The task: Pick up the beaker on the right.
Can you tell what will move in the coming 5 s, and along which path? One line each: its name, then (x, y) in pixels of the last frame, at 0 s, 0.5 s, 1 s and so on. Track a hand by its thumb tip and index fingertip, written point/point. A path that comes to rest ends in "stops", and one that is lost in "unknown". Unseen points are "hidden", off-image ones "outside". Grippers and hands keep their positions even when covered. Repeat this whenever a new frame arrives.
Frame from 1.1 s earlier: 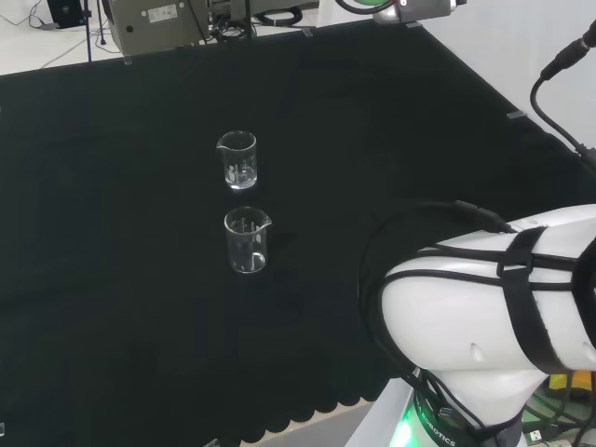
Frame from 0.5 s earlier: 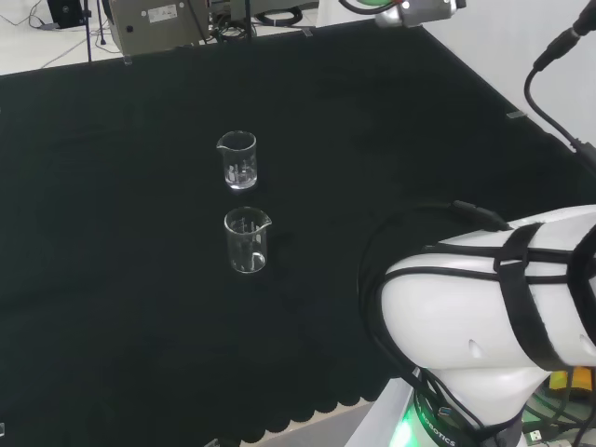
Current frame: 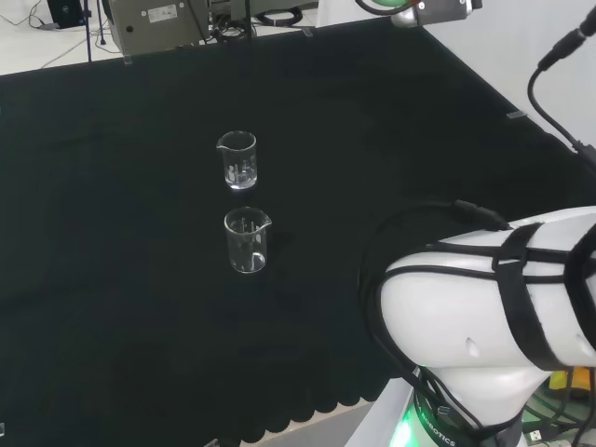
white and black robot hand: outside (314, 25)/(318, 0) (303, 48)/(306, 17) (289, 75)/(292, 38) (274, 107)/(275, 67) (268, 138)/(265, 100) (259, 150)/(254, 112) (248, 156)/(243, 116) (239, 162)/(234, 121) (236, 165)/(231, 123) (233, 166)/(228, 126)

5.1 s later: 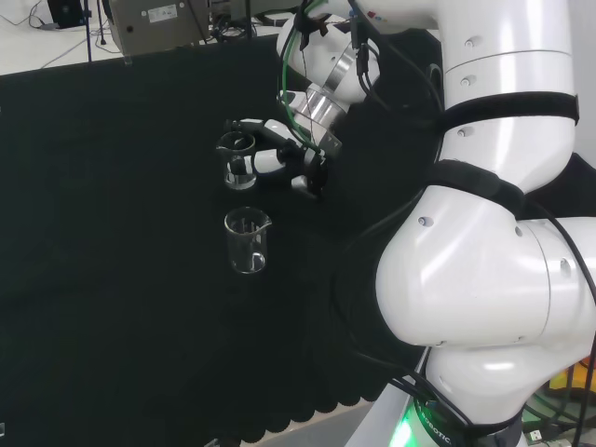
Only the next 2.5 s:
clear glass beaker: (237, 161) (237, 160) (238, 158) (240, 146) (242, 128) (245, 110)
white and black robot hand: (232, 167)/(227, 127) (231, 168)/(227, 132) (231, 167)/(226, 135) (232, 156)/(226, 125) (234, 141)/(228, 108) (237, 125)/(230, 91)

